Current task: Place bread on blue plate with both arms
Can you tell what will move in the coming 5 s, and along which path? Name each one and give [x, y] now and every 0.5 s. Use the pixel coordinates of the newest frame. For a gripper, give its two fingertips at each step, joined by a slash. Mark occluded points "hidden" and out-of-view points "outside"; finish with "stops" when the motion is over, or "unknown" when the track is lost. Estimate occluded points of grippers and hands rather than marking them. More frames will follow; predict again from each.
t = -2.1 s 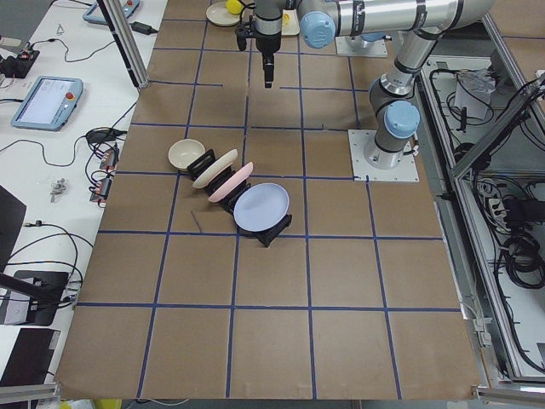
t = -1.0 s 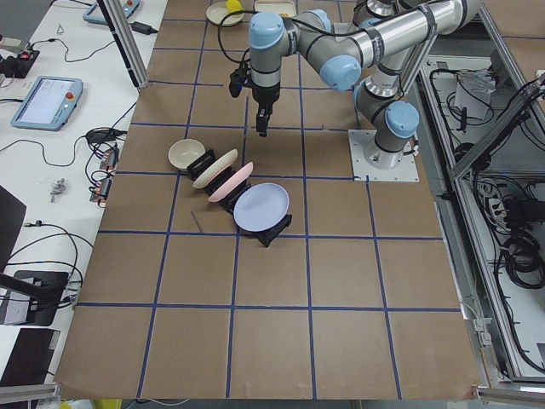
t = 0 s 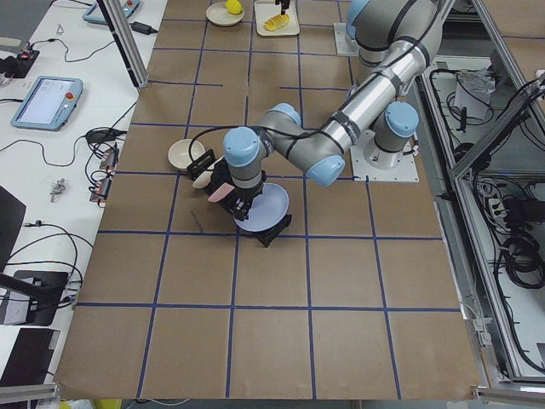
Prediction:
blue plate: [261, 207] [261, 207] [261, 207] [261, 207] [262, 207] [270, 195] [279, 182] [280, 146] [273, 85] [267, 69] [261, 64]
yellow bread: [277, 22] [277, 22] [277, 22] [277, 22] [277, 22] [276, 13] [276, 4] [276, 0] hidden hidden [284, 1]
left gripper: [243, 220]/[237, 216] [239, 231]/[232, 227] [234, 242]/[228, 238] [234, 245]/[228, 241] [234, 243]/[230, 241] [242, 227]/[238, 224] [249, 211]/[246, 208] [251, 170]/[248, 168] [248, 104]/[246, 102] [251, 86]/[249, 85] [255, 81]/[253, 79]
right gripper: [284, 14]/[282, 10] [281, 19]/[278, 13] [278, 23]/[275, 16] [277, 25]/[274, 19] [277, 25]/[274, 20] [276, 16]/[274, 12] [276, 6]/[274, 4] [276, 2]/[274, 0] outside outside outside

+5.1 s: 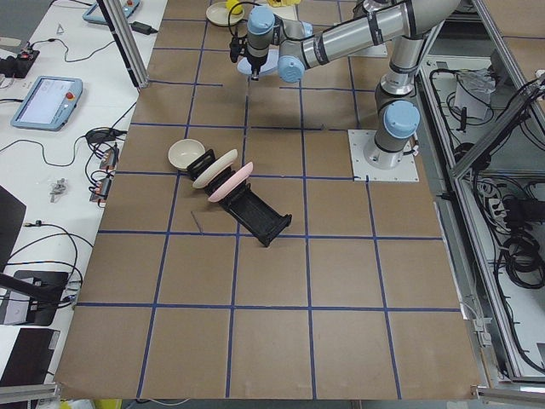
blue plate: [260, 63] [261, 74] [262, 86] stops
yellow bread: [284, 1] [284, 1] [284, 2] [284, 21] [282, 46] [268, 61] [264, 70] [264, 76] [264, 82] [265, 87] [265, 92]
left gripper: [255, 80]/[254, 78] [253, 89]/[250, 86] [250, 97]/[247, 94] [254, 97]/[251, 93] [261, 95]/[258, 89] [269, 93]/[267, 88] stops
right gripper: outside outside [278, 5]/[277, 1] [278, 24]/[277, 19] [278, 48]/[276, 43] [266, 63]/[264, 58] [262, 73]/[260, 68] stops

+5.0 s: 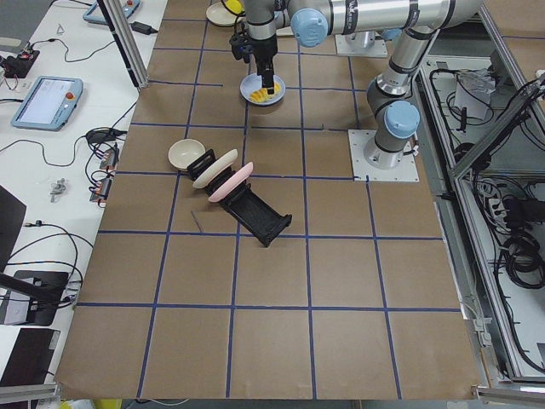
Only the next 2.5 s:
right gripper: [262, 78]/[260, 72] [264, 67]/[261, 61] [265, 56]/[262, 49] [266, 49]/[263, 43] outside outside

